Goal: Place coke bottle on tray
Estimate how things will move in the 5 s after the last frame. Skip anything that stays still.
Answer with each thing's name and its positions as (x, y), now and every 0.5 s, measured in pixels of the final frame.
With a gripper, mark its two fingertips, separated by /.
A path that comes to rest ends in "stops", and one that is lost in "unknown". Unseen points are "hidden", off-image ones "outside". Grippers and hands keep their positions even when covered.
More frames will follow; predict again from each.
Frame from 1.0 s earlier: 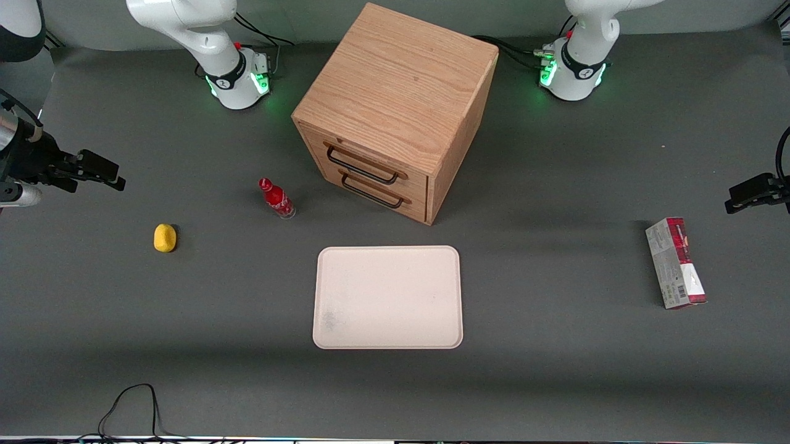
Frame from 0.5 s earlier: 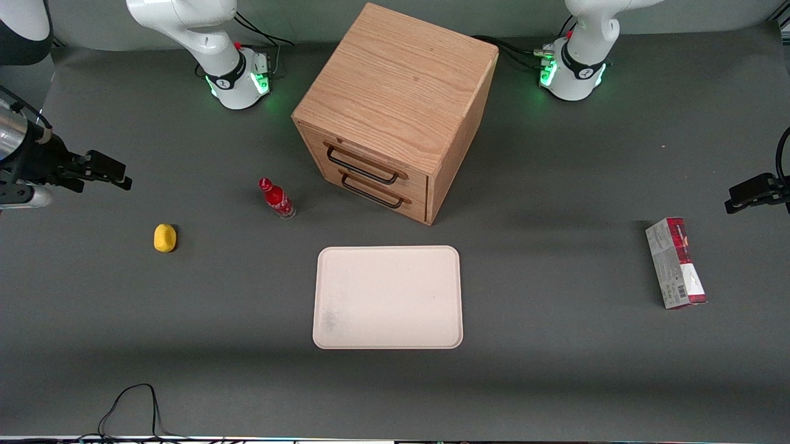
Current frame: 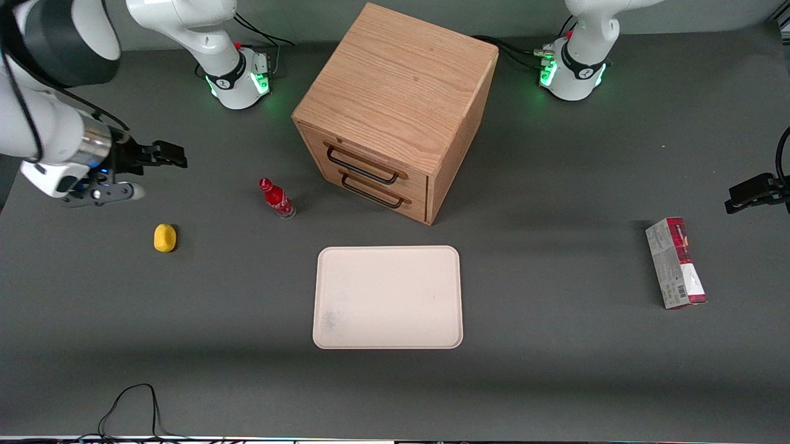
red coke bottle: (278, 199) (278, 199) (278, 199) (278, 199) (277, 202) (271, 209) (234, 240) (240, 272) (293, 298) (319, 312) (327, 321)
gripper: (145, 170)/(186, 164) (209, 179)/(246, 177) (234, 186)/(268, 185) (250, 185)/(282, 184) (262, 187)/(273, 187) (260, 193)/(271, 193) (204, 218)/(219, 219) (211, 258)/(226, 259) (277, 284)/(291, 284) (302, 299)/(315, 299) (309, 308)/(323, 308)

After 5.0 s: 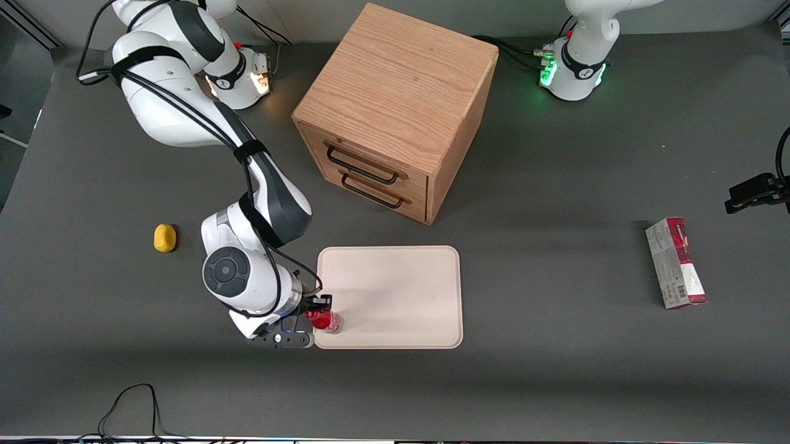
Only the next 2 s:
gripper: (308, 308)/(323, 309) (257, 303)/(298, 305) (147, 254)/(192, 264) (96, 202)/(138, 210) (97, 184)/(138, 191)

